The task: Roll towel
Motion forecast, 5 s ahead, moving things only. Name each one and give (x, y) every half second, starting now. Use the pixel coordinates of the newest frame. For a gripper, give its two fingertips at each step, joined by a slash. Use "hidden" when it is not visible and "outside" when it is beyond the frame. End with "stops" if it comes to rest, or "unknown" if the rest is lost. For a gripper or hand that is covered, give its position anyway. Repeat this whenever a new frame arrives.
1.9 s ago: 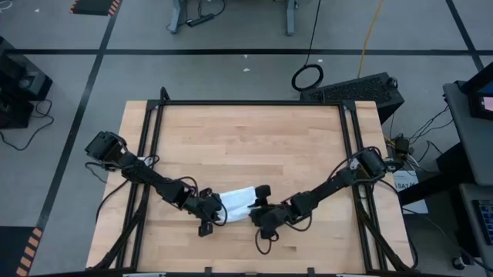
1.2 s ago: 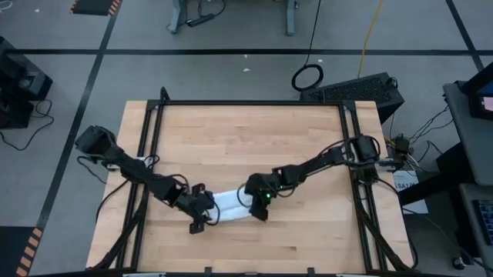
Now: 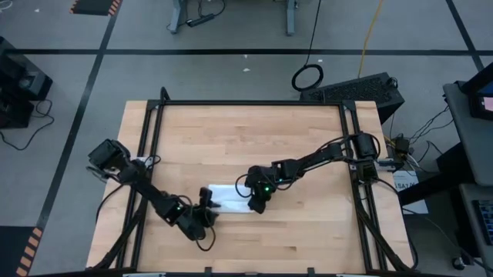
robot's left gripper: (219, 204)/(217, 212) (219, 203)/(218, 208) (219, 208)/(218, 209) (217, 213)/(217, 214) (217, 217)/(217, 218) (218, 211)/(218, 212) (218, 212)/(217, 213) (219, 210)/(218, 211) (219, 205)/(217, 210) (215, 203)/(212, 210) (216, 198)/(215, 206)
robot's right gripper: (251, 209)/(251, 208) (251, 210)/(252, 209) (256, 206)/(255, 199) (248, 227)/(247, 219) (243, 227)/(241, 219) (250, 227)/(250, 213) (248, 217)/(250, 207) (249, 217)/(249, 215) stops

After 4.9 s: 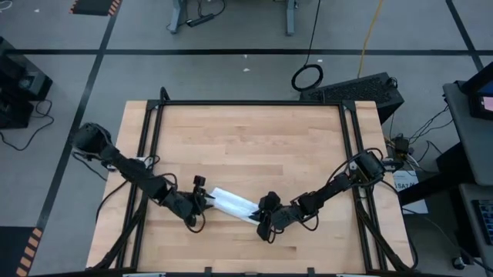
white towel: (237, 206) (237, 206) (237, 206) (235, 211) (234, 215) (232, 218) stops
robot's left gripper: (215, 198)/(213, 205) (215, 201)/(212, 215) (217, 199)/(214, 207) (215, 203)/(215, 204) (214, 208)/(214, 209) (212, 211)/(212, 211) (213, 211)/(213, 212) (213, 211)/(212, 214) (200, 203)/(198, 207) (220, 207)/(218, 213) (216, 209)/(215, 215)
robot's right gripper: (252, 215)/(252, 215) (252, 215)/(252, 215) (252, 216)/(252, 216) (252, 218)/(253, 214) (258, 232)/(259, 221) (245, 227)/(247, 220) (239, 220)/(239, 219) stops

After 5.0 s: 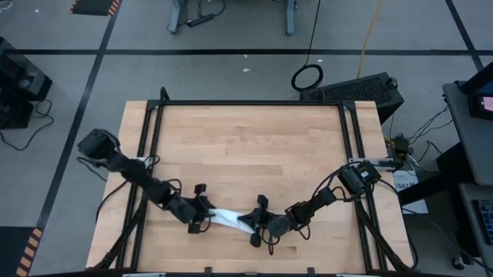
robot's left gripper: (216, 209)/(215, 215) (218, 210)/(217, 217) (221, 222)/(221, 224) (222, 220)/(221, 222) (226, 196)/(226, 197) (226, 180)/(225, 182) (214, 175)/(214, 177) (207, 174)/(206, 175) (201, 171)/(201, 172) (197, 170)/(197, 171) (194, 163)/(194, 165)
robot's right gripper: (240, 218)/(240, 218) (238, 218)/(238, 218) (231, 219)/(231, 219) (230, 218)/(230, 218) (260, 205)/(260, 205) (284, 188)/(284, 188) (293, 184)/(293, 184) (292, 179)/(292, 179) (298, 175)/(298, 175) (305, 169)/(305, 169) (306, 166)/(306, 166)

